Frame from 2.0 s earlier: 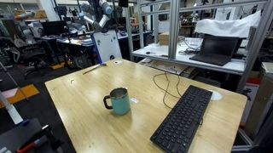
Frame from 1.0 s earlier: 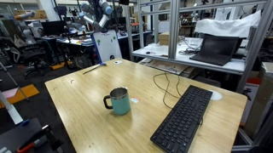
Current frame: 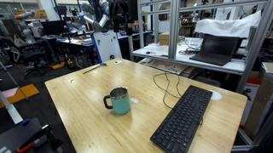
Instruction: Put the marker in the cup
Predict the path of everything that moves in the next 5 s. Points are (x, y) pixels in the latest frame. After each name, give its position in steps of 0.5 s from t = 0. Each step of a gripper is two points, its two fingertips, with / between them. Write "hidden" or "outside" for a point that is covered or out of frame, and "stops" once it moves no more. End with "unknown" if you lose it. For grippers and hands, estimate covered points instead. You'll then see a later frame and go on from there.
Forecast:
gripper: (130, 36)/(118, 33) (122, 53)/(115, 48) (122, 65)/(116, 60) (121, 74)/(115, 69) (122, 74)/(114, 69) (122, 75)/(115, 70) (119, 82)/(114, 77) (118, 91)/(114, 86) (115, 94)/(111, 88) (118, 98)/(113, 92) (117, 96)/(115, 94)

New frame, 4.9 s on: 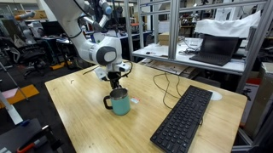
black and grey marker: (118, 91) (117, 90) (119, 80) (117, 75) (115, 73) (114, 74) (112, 76) (110, 80) (110, 85) (114, 92) (119, 98)
gripper: (117, 97)/(115, 93) (114, 93)/(113, 91) (116, 83)/(115, 82) (113, 74)/(112, 73) (111, 74)/(110, 73) (111, 74)/(110, 74) (108, 78)/(107, 77) (101, 80)/(101, 79) (103, 84)/(103, 83) (105, 86)/(105, 85) (107, 85)/(106, 80)

